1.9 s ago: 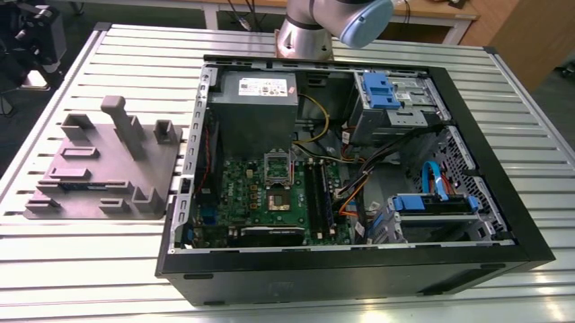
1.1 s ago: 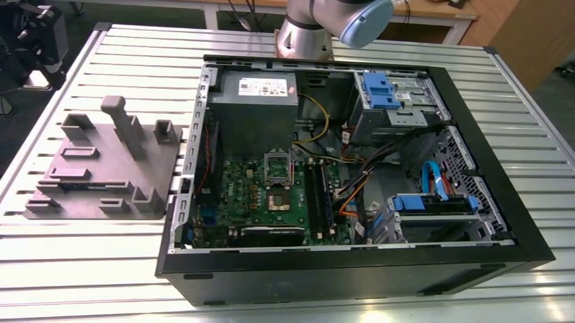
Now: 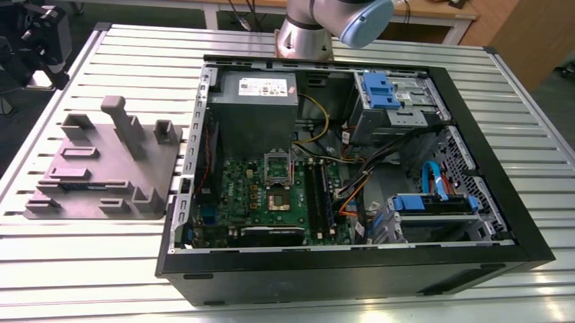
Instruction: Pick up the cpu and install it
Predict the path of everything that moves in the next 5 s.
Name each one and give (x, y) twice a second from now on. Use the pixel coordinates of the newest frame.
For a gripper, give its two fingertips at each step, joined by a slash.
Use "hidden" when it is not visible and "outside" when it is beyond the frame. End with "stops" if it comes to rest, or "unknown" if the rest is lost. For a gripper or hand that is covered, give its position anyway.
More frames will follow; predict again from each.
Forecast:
silver square CPU: (40, 80) (42, 80) (44, 80) (46, 80) (48, 80) (50, 81) (54, 81) (58, 81) (61, 81) stops
gripper: (64, 90)/(34, 89) (66, 90)/(36, 89) (67, 90)/(38, 89) (69, 90)/(39, 89) (71, 90)/(41, 89) (74, 90)/(44, 89) (78, 90)/(48, 89) (82, 90)/(52, 89) stops

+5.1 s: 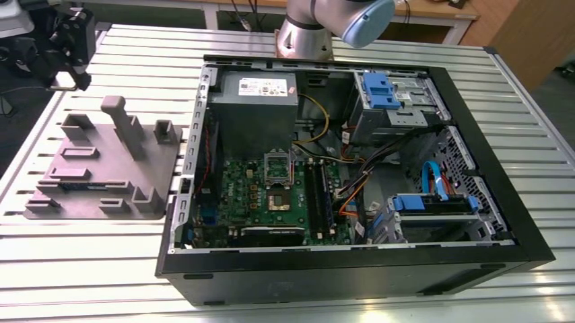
silver square CPU: (63, 81) (77, 81) (91, 82) (104, 83) (116, 83) (119, 84) (119, 84) (120, 85) (123, 85) (128, 85) (134, 85)
gripper: (87, 90)/(57, 89) (99, 91)/(69, 90) (116, 91)/(87, 90) (132, 91)/(103, 90) (139, 92)/(111, 91) (139, 92)/(111, 91) (139, 93)/(110, 92) (140, 93)/(111, 92) (144, 93)/(115, 92) (148, 93)/(120, 92) (153, 93)/(125, 92)

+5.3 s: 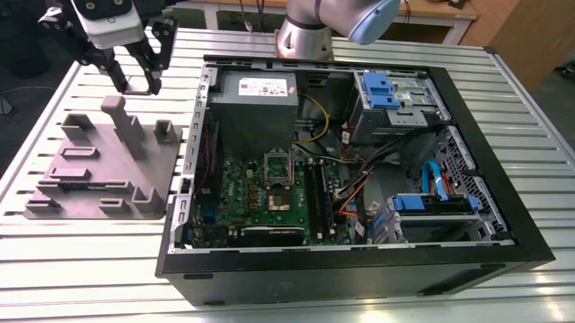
silver square CPU: (137, 85) (142, 85) (147, 85) (152, 85) (156, 85) (162, 86) (168, 86) (175, 86) (180, 86) (186, 86) (191, 86)
gripper: (157, 93)/(128, 92) (162, 93)/(134, 92) (167, 94)/(138, 93) (170, 94)/(142, 93) (175, 94)/(147, 93) (181, 94)/(153, 93) (187, 94)/(159, 93) (193, 94)/(165, 93) (199, 94)/(171, 93) (204, 94)/(176, 93) (210, 94)/(182, 93)

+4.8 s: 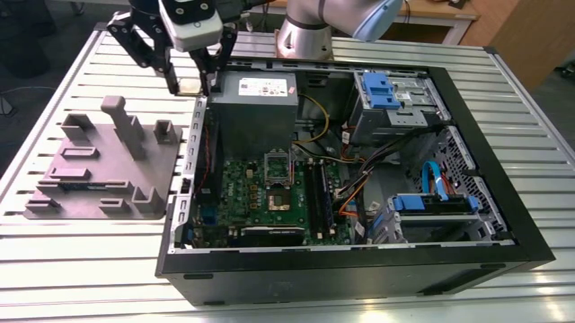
silver square CPU: (190, 86) (194, 86) (199, 87) (204, 87) (208, 87) (211, 87) (214, 87) (217, 87) (220, 87) (223, 87) (228, 88)
gripper: (207, 94)/(179, 93) (212, 94)/(185, 93) (217, 94)/(189, 93) (221, 94)/(193, 93) (225, 94)/(197, 93) (228, 94)/(200, 94) (231, 95)/(203, 94) (234, 95)/(206, 94) (236, 95)/(208, 94) (239, 95)/(212, 94) (244, 95)/(216, 94)

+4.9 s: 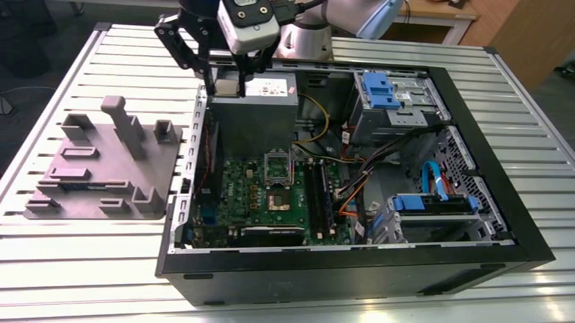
silver square CPU: (226, 88) (232, 88) (238, 88) (244, 88) (250, 89) (256, 89) (264, 89) (271, 89) (278, 90) (281, 91) (284, 92)
gripper: (243, 95)/(215, 94) (248, 95)/(221, 94) (254, 95)/(227, 94) (260, 95)/(233, 94) (266, 95)/(239, 94) (272, 95)/(245, 94) (280, 95)/(253, 94) (287, 95)/(260, 94) (294, 96)/(267, 95) (300, 96)/(273, 95) (306, 96)/(279, 95)

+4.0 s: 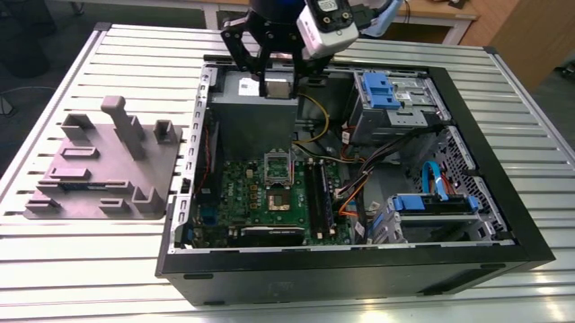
silver square CPU: (278, 90) (281, 91) (284, 92) (287, 93) (290, 94) (292, 96) (292, 96) (292, 97) (292, 99) stops
gripper: (294, 96)/(267, 95) (300, 96)/(273, 95) (306, 96)/(279, 95) (306, 96)/(279, 95) (306, 99)/(280, 98) (307, 102)/(280, 101) (307, 103)/(280, 102) (307, 104)/(280, 103) (307, 105)/(280, 104) (306, 108)/(280, 107) (306, 110)/(279, 109)

